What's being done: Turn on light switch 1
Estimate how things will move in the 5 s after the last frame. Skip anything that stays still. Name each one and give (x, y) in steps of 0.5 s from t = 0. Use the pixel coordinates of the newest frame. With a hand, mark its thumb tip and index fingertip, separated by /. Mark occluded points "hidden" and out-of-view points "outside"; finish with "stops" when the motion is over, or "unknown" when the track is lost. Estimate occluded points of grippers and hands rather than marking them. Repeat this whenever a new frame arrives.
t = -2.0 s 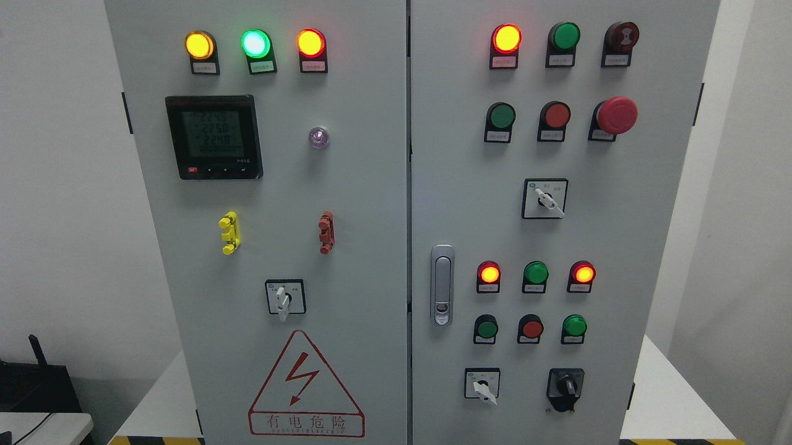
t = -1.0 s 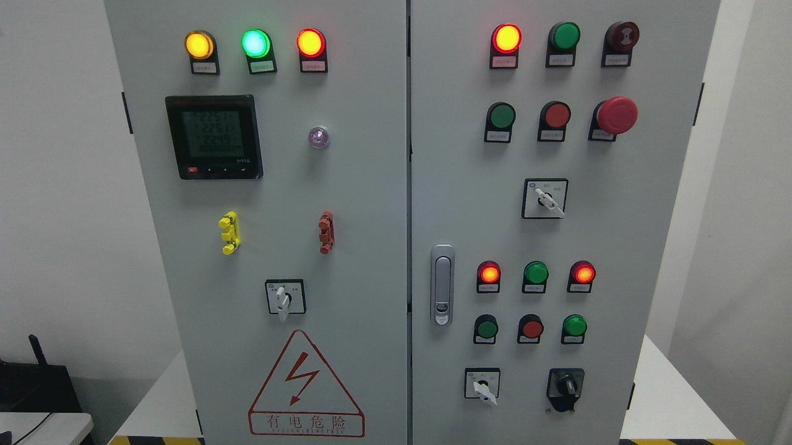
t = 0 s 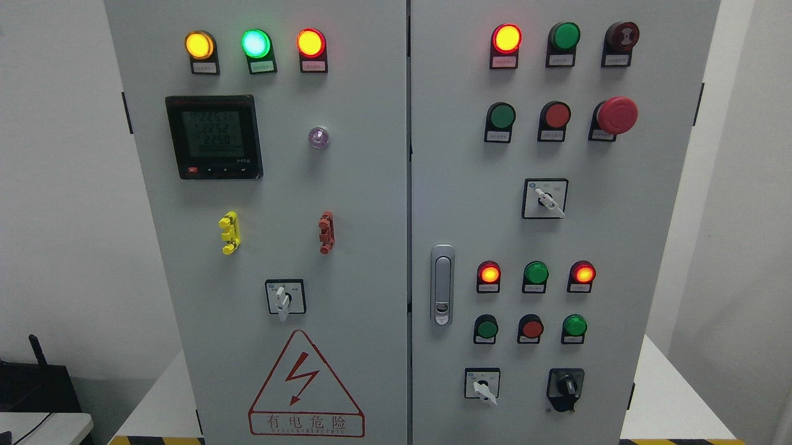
dark five-fingered robot hand: outside outside outside outside outside outside (211, 436)/(205, 428) (241, 396)/(235, 394) (261, 365)/(249, 371) (275, 344)/(260, 353) (280, 334)/(264, 345)

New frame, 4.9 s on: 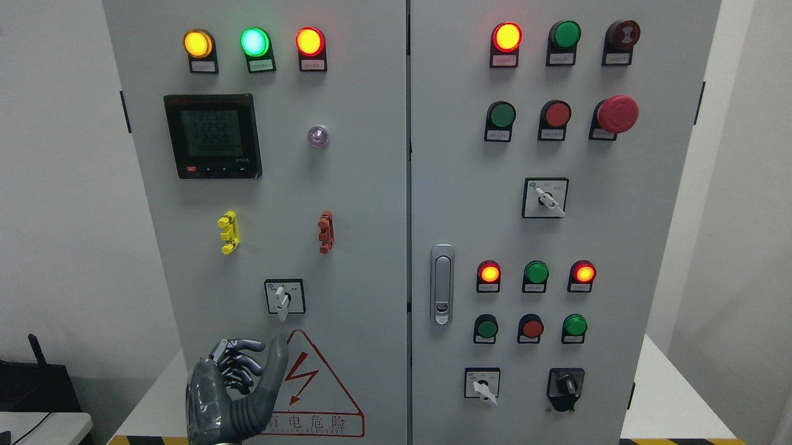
dark five-fingered robot hand: (280, 336)/(264, 346) (281, 326)/(265, 338) (282, 314)/(267, 330) (284, 308)/(271, 325) (288, 304)/(274, 320) (291, 300)/(276, 316) (294, 296)/(277, 313) (293, 293)/(277, 311) (288, 291)/(276, 310) stops

